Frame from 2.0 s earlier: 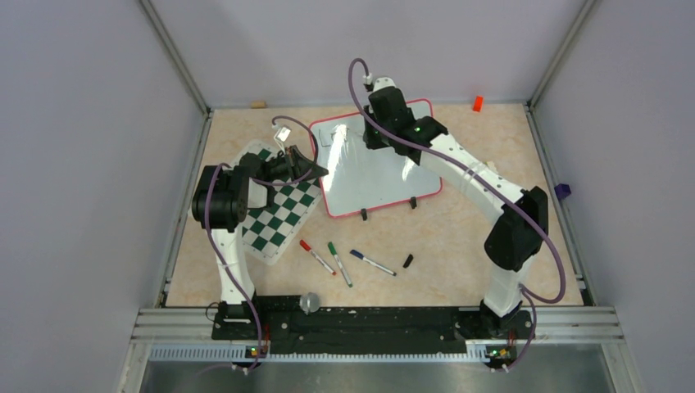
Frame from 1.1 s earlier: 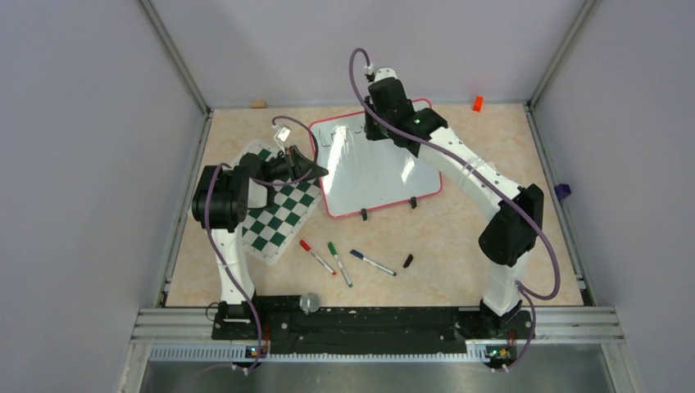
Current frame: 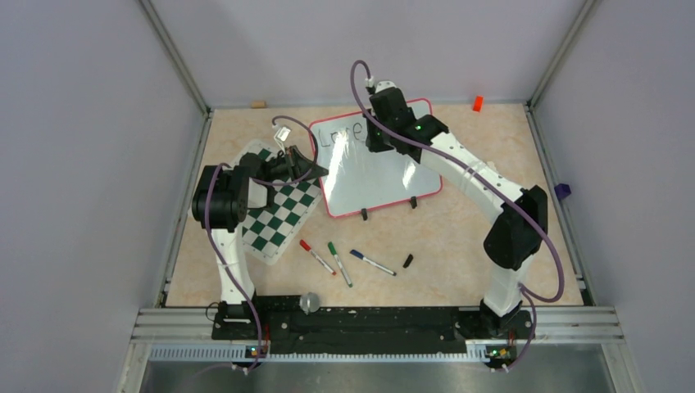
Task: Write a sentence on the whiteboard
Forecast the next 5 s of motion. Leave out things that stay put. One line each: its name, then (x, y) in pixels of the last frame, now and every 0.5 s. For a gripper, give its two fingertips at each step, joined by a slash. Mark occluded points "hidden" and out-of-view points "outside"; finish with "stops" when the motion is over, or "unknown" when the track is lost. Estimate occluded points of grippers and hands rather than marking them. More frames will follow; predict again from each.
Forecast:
black marker: (369, 140) (372, 138) (386, 133) (399, 133) (406, 142) (407, 144) (405, 141) (404, 142) (402, 143) (398, 144) (395, 143)
robot's right gripper: (370, 142)/(372, 142) (373, 140)/(375, 139) (387, 130)/(389, 130) (399, 130)/(401, 129) (408, 142)/(410, 142) (407, 142)/(409, 141) (405, 137)/(407, 137) (404, 139)/(407, 139) (402, 140)/(404, 140) (398, 141)/(400, 140) (395, 144)/(397, 143)

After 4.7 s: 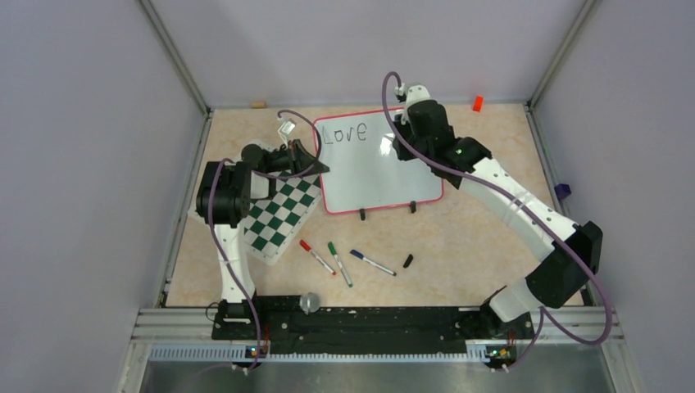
robot's right gripper: (397, 142)/(399, 142) (394, 140)/(396, 140) (393, 140)/(395, 140) (391, 141)/(393, 141) (380, 136)/(382, 135) (383, 135)/(385, 134) stops

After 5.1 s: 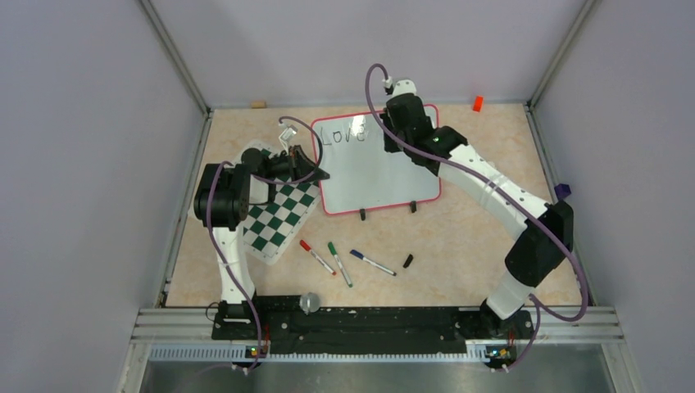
robot's right gripper: (387, 137)/(389, 136) (385, 134)/(387, 133) (385, 134)/(387, 134) (385, 133)/(387, 133) (385, 134)/(387, 133) (374, 145)/(376, 144) (387, 136)/(389, 136) (385, 131)/(387, 131) (384, 132)/(386, 132) (385, 140)/(387, 140) (386, 142)/(388, 141)

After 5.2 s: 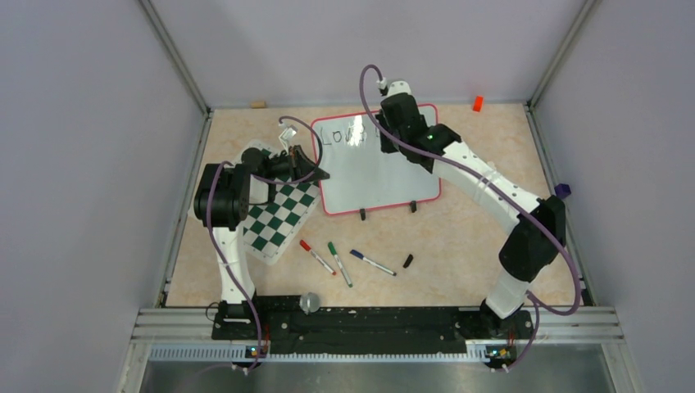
black marker: (381, 139) (381, 134) (382, 133) (383, 138) (384, 140) (384, 134) (384, 131) (386, 137) (391, 137) (396, 135) (399, 132)
robot's right gripper: (385, 138)/(387, 138) (385, 134)/(387, 134) (386, 132)/(388, 132) (388, 138)/(390, 138) (389, 140)/(391, 140) (388, 134)/(390, 133) (388, 131)/(390, 131) (391, 136)/(393, 135) (392, 140)/(394, 139) (399, 133)/(401, 133) (402, 131)/(404, 130)

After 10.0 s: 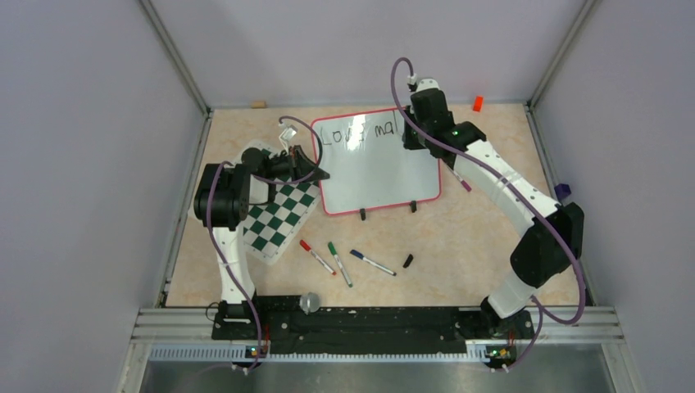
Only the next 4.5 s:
black marker: (405, 136) (406, 135) (408, 126) (408, 126) (408, 130) (408, 134) (410, 136) (415, 134) stops
robot's right gripper: (407, 137)/(408, 137) (407, 136)/(409, 136) (409, 124)/(412, 123) (409, 125)/(411, 125) (408, 130)/(410, 130) (407, 134)/(409, 134) (411, 142)/(412, 141) (412, 135)/(414, 135) (419, 132)/(421, 132) (421, 132)/(423, 132)

